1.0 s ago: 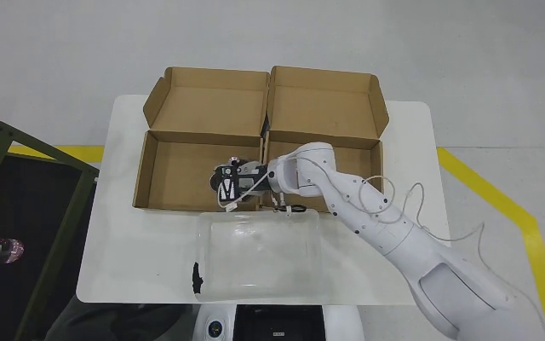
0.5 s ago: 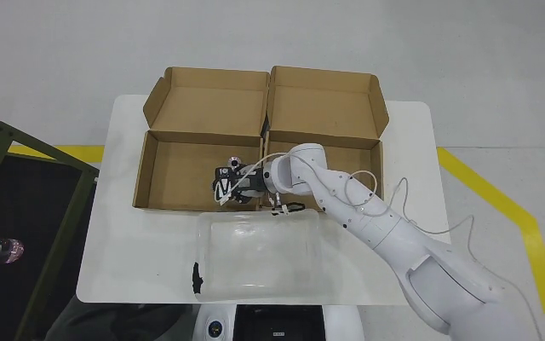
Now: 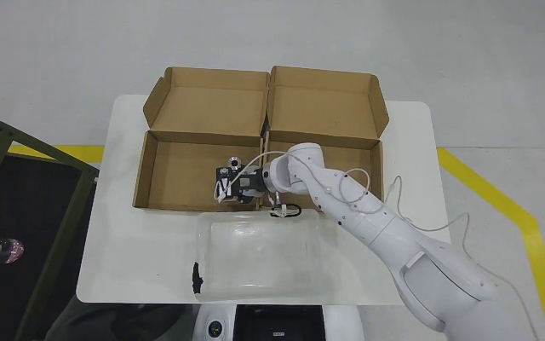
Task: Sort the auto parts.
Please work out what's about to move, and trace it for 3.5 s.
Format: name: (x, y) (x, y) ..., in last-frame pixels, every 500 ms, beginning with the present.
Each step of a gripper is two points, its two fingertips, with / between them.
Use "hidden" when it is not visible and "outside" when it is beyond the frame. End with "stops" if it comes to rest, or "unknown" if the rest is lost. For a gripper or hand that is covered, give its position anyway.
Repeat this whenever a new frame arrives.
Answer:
robot's right gripper: (225, 199)/(225, 178) (226, 204)/(224, 169) (215, 196)/(213, 154) (222, 200)/(224, 146) (259, 207)/(279, 144) (312, 206)/(347, 154) (350, 211)/(394, 165) (357, 213)/(404, 168)

